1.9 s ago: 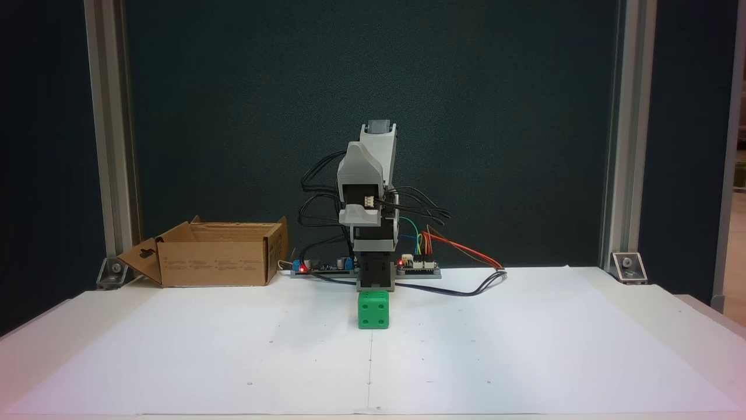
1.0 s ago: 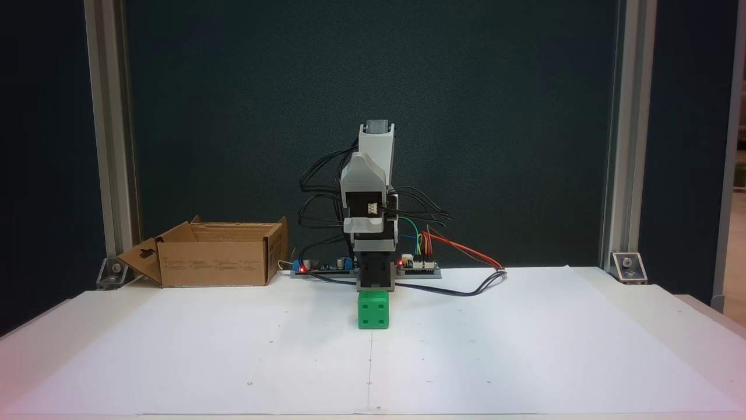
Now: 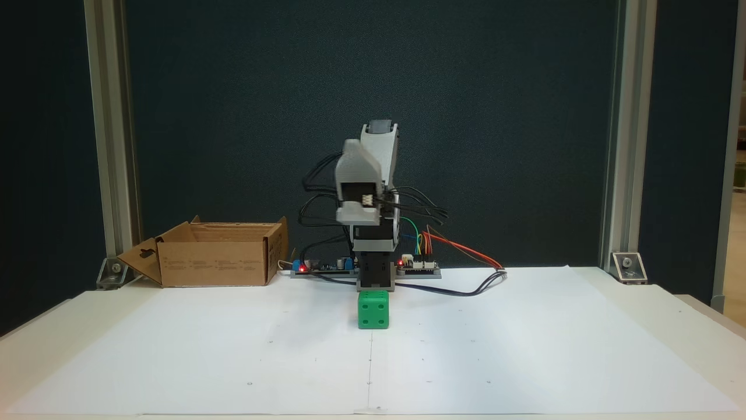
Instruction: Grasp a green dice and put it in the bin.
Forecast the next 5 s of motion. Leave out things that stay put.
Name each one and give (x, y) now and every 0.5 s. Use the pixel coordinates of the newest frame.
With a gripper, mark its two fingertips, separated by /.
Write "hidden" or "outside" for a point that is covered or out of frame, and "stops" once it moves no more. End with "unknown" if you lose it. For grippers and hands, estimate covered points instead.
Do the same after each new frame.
gripper: (356, 145)/(356, 192) (371, 149)/(372, 198) (368, 64)/(371, 124) (371, 223)/(374, 244) (372, 265)/(375, 252) (372, 265)/(376, 259) (374, 281)/(377, 272) (375, 293)/(378, 285) (379, 314)/(381, 300) (377, 329)/(380, 311) (376, 338)/(379, 318)

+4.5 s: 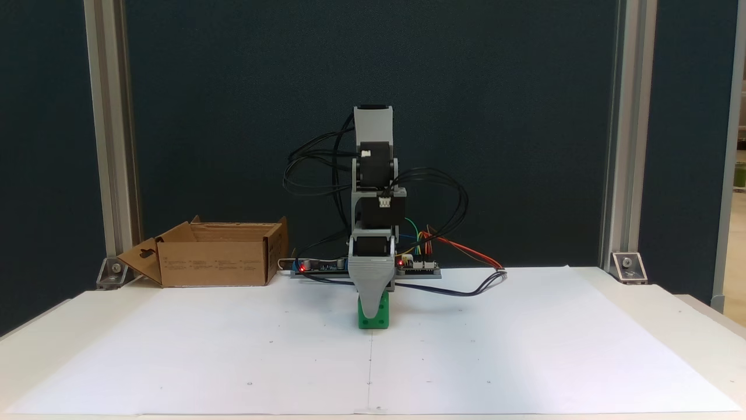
green dice: (373, 310) (372, 296) (371, 281) (359, 266) (303, 249) (246, 232) hidden hidden hidden hidden hidden
gripper: (377, 329)/(380, 311) (376, 338)/(379, 318) (375, 335)/(377, 326) (359, 263)/(364, 261) (240, 205)/(261, 210) (199, 194)/(217, 201) (183, 228)/(218, 234) (129, 138)/(170, 172) (351, 152)/(361, 196) (350, 82)/(356, 140) (356, 175)/(362, 226)

